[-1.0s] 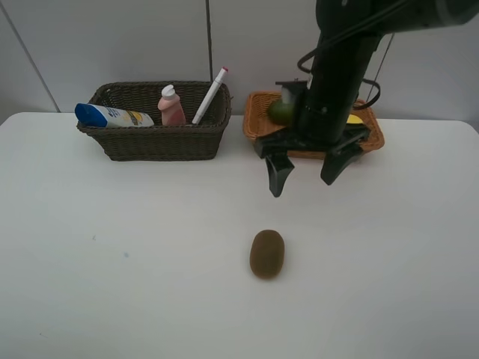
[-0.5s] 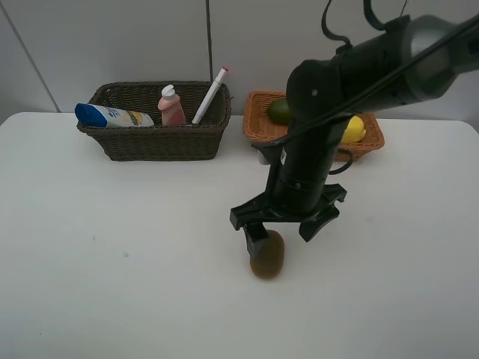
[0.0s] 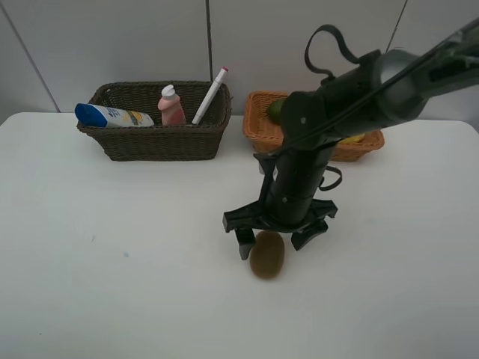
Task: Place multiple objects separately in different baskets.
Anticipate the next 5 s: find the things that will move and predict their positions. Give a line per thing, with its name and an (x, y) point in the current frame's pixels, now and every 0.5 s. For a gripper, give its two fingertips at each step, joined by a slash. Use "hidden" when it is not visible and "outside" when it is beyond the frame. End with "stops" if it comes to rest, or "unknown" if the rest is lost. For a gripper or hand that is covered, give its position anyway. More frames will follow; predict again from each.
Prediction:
brown kiwi: (267, 254) (272, 255) (279, 250) (305, 172) (324, 119) (320, 129) stops
black gripper: (244, 260)/(297, 250) (251, 264)/(292, 254) (257, 261)/(294, 251) (286, 179)/(320, 174) (316, 116)/(350, 114) (341, 104)/(385, 103) (442, 118)/(472, 117) outside outside outside outside

